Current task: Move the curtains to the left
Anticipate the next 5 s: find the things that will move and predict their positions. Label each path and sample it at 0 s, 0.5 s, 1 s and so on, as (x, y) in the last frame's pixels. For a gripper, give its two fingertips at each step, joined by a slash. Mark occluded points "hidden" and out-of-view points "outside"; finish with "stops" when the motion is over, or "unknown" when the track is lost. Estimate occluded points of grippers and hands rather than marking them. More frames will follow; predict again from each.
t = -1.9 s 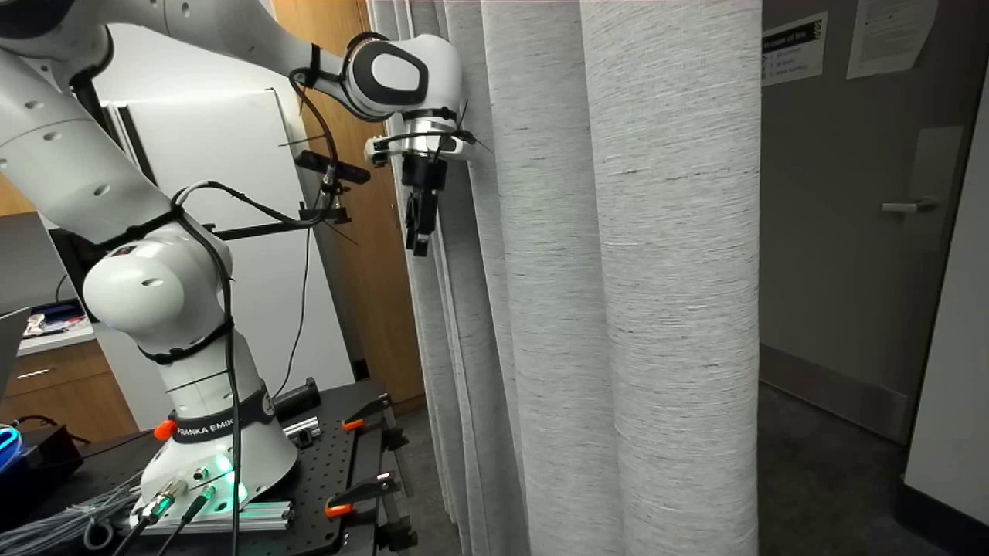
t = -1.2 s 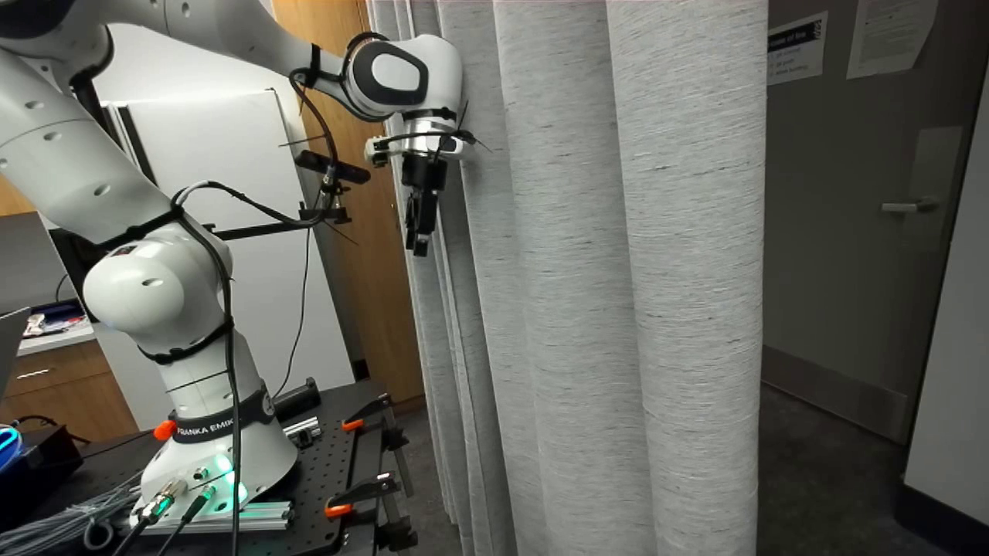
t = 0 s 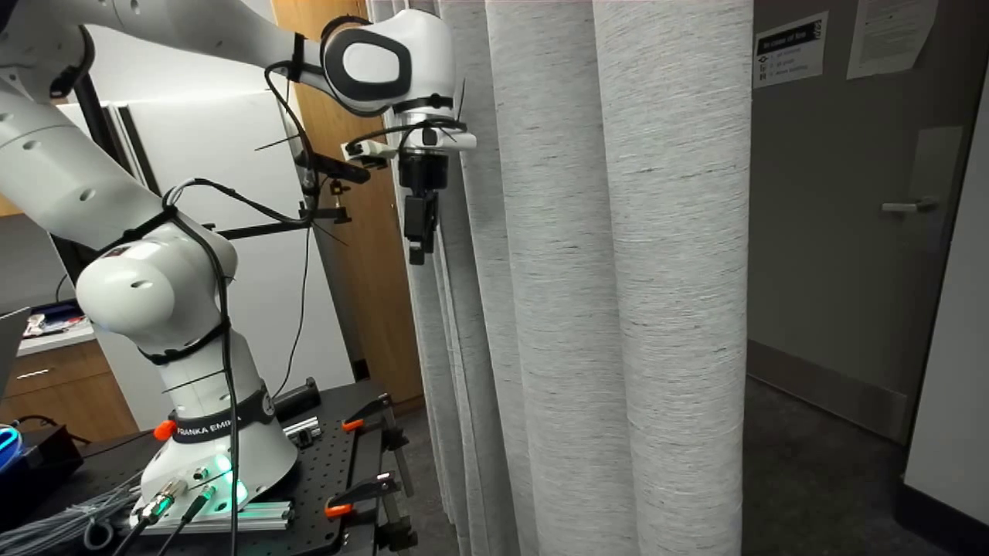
gripper: (418, 264)/(428, 254) (415, 265)/(425, 254) (415, 265)/(425, 254) (420, 266)/(433, 256) (415, 275)/(446, 258) (408, 287)/(453, 258) (410, 289)/(455, 261) (507, 242)/(527, 224) (596, 156)/(567, 161) (625, 101)/(573, 128) (664, 41)/(619, 80)

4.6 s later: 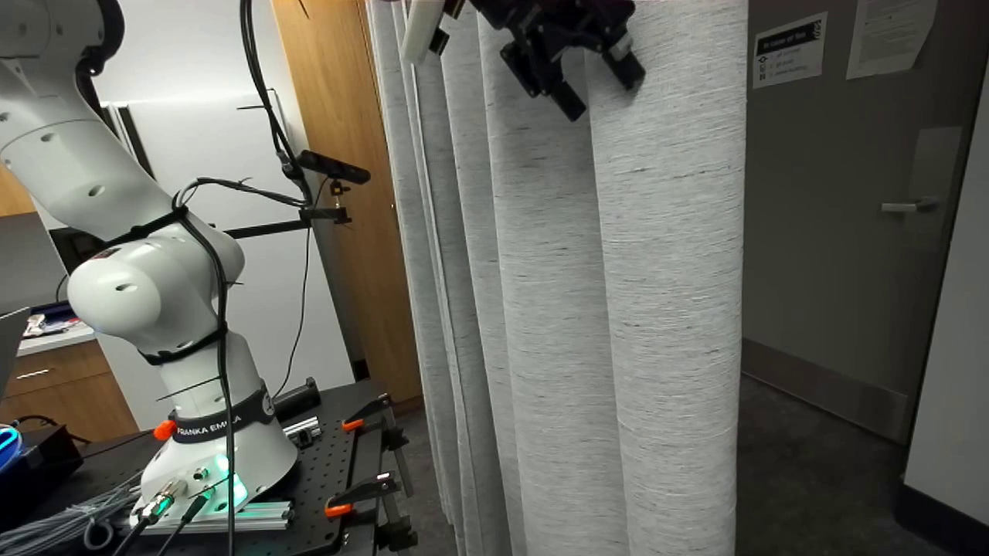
light grey curtain: (578, 266) (581, 266) (584, 266) (580, 266) (561, 268) (536, 276) (500, 270) (473, 283) (454, 291) (460, 291) (482, 286)
gripper: (636, 83)/(583, 115) (665, 43)/(622, 80) (668, 61)/(646, 79) (655, 80)/(654, 80) (611, 97)/(611, 98) (538, 100)/(538, 101) (488, 109)/(487, 110) (459, 117)/(458, 118) (430, 124)/(430, 125) (411, 126)/(411, 127) (420, 126)/(420, 127)

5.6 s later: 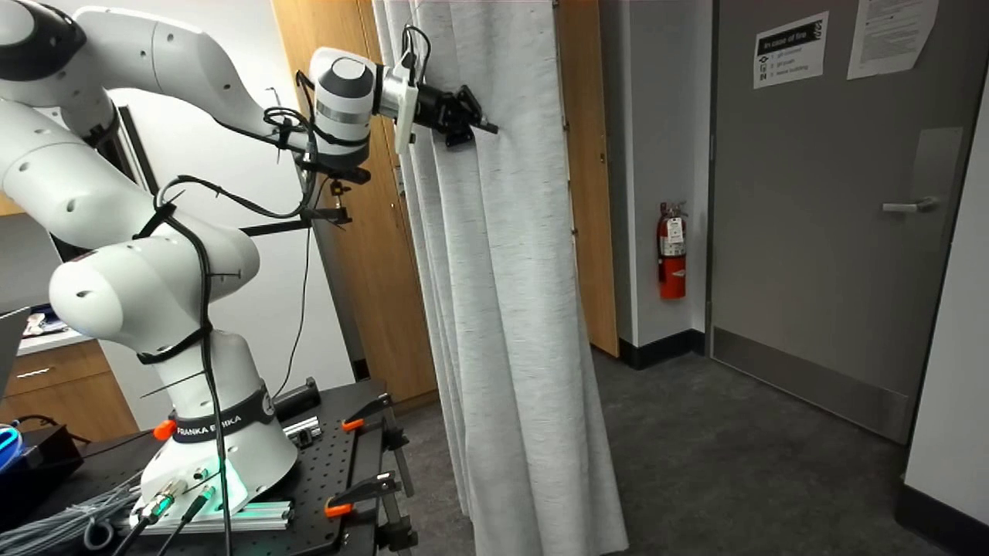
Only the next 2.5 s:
light grey curtain: (508, 281) (507, 282) (505, 282) (489, 281) (483, 278) (493, 276)
gripper: (495, 131)/(495, 131) (521, 130)/(519, 134) (526, 142)/(513, 163) (493, 152)/(486, 175) (460, 161)/(464, 173) (452, 164)/(459, 173)

